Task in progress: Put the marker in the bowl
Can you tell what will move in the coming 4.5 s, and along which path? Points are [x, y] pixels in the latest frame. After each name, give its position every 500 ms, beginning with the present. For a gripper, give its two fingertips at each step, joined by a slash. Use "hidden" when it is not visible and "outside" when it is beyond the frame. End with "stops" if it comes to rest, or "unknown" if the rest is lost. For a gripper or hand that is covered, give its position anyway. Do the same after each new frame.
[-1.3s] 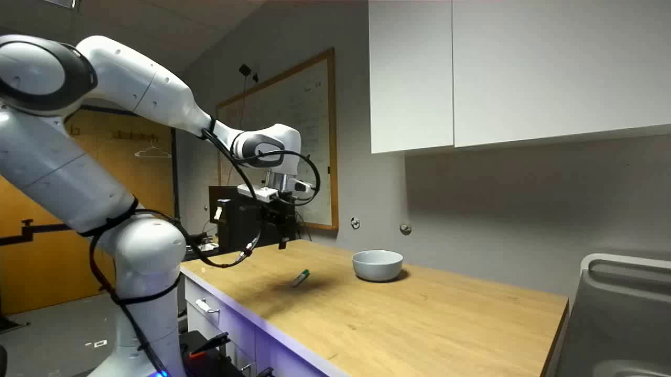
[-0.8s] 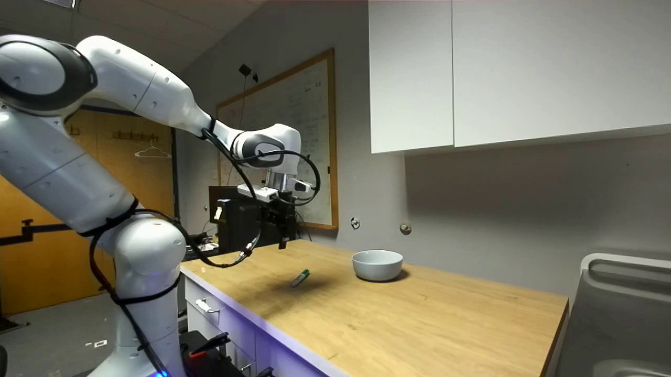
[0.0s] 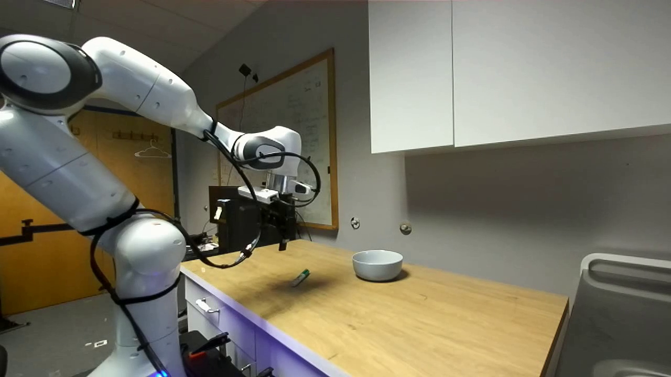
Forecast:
green-capped marker: [300, 279] [300, 279] [300, 279] [300, 278] [298, 277] [301, 272] [311, 246] [337, 223] [362, 220] [372, 240]
gripper: [282, 250]/[265, 241] [289, 256]/[270, 249] [295, 269]/[275, 264] [302, 282]/[283, 277] [301, 280]/[294, 279] [302, 276]/[298, 275] [313, 248]/[310, 249] [339, 224]/[337, 225] [366, 220]/[363, 220] [376, 243]/[374, 244]

